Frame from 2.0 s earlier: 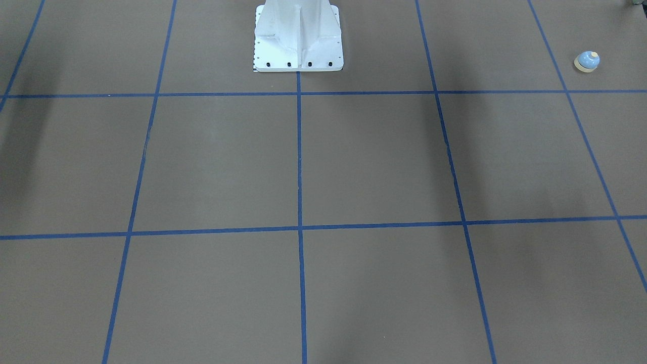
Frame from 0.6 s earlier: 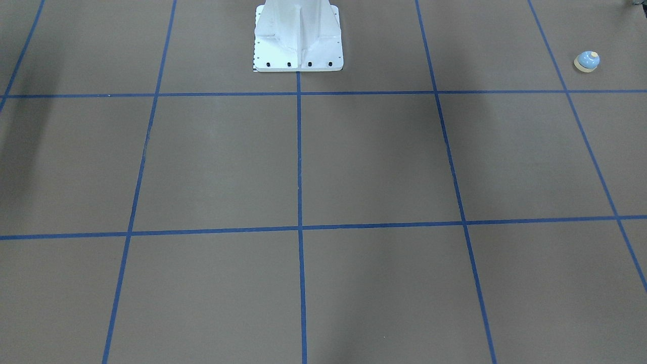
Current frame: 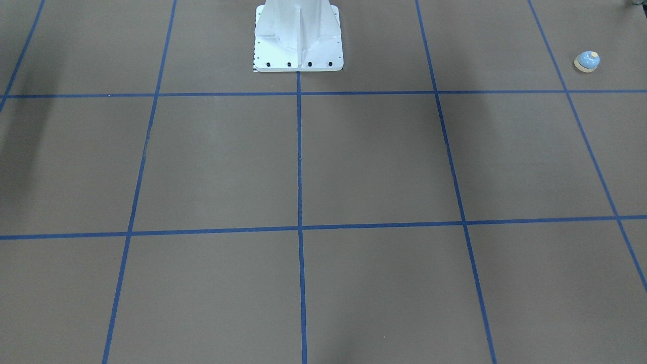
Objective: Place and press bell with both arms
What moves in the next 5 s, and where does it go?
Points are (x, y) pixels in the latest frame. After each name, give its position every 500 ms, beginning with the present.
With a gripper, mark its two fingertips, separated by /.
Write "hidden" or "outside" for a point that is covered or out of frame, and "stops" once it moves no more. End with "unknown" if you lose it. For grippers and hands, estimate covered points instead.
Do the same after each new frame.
robot's left gripper: outside outside/(637, 57) (612, 20)/(607, 56) (577, 32)/(581, 63) (577, 37)/(583, 65) (585, 43)/(593, 69) (590, 45)/(599, 70) (592, 50)/(601, 74) (589, 53)/(598, 77) stops

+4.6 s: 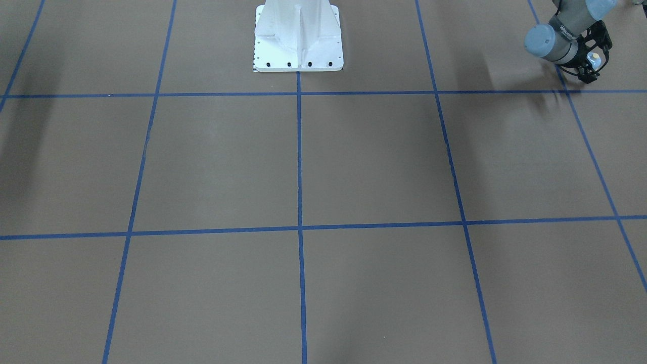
light blue bell: (592, 61) (594, 57) (595, 54) (587, 51) (568, 49) (540, 64) (500, 99) (444, 136) (383, 174) (340, 198) (321, 205)
robot's left gripper: (587, 53)/(596, 77) (587, 52)/(595, 74) (589, 53)/(596, 69) (595, 37)/(600, 55) (581, 26)/(582, 46) (534, 59)/(530, 81) (509, 95)/(496, 116) (454, 126)/(427, 138) (389, 179)/(360, 180) (343, 214)/(315, 213) (324, 226)/(297, 224)

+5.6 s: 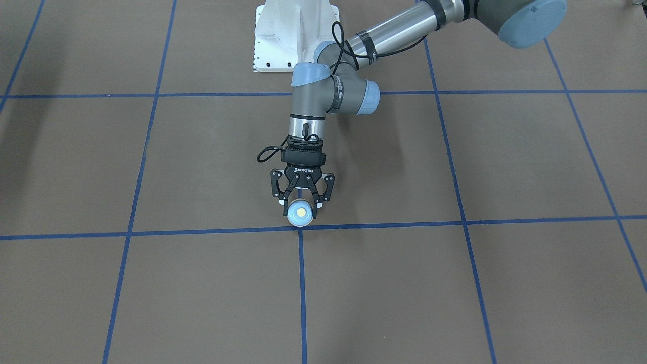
robot's left gripper: (311, 218)/(285, 216) (310, 217)/(284, 215) (312, 213)/(275, 209) (319, 225)/(279, 220) (377, 250)/(334, 249) (462, 248)/(420, 247) (544, 218)/(501, 215) (622, 188)/(577, 183) (643, 171)/(598, 166) stops
robot's right gripper: outside outside outside outside outside (19, 165)/outside (158, 172)/(112, 179) (244, 178)/(203, 178) (275, 185)/(269, 185) (290, 191)/(290, 191) (295, 194)/(295, 194)

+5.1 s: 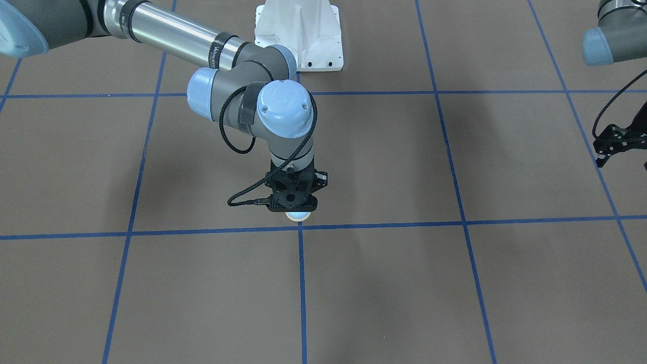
robot's left gripper: (645, 170)/(600, 166) (645, 170)/(600, 166) (645, 170)/(601, 166) (645, 170)/(601, 166) (645, 170)/(601, 166) outside/(608, 160) outside outside outside stops
robot's right gripper: (298, 197)/(298, 197) (298, 205)/(298, 205) (298, 206)/(298, 206) (298, 206)/(298, 206) (305, 201)/(305, 201) (281, 180)/(258, 181) (167, 164)/(119, 171) (14, 154)/outside outside outside outside

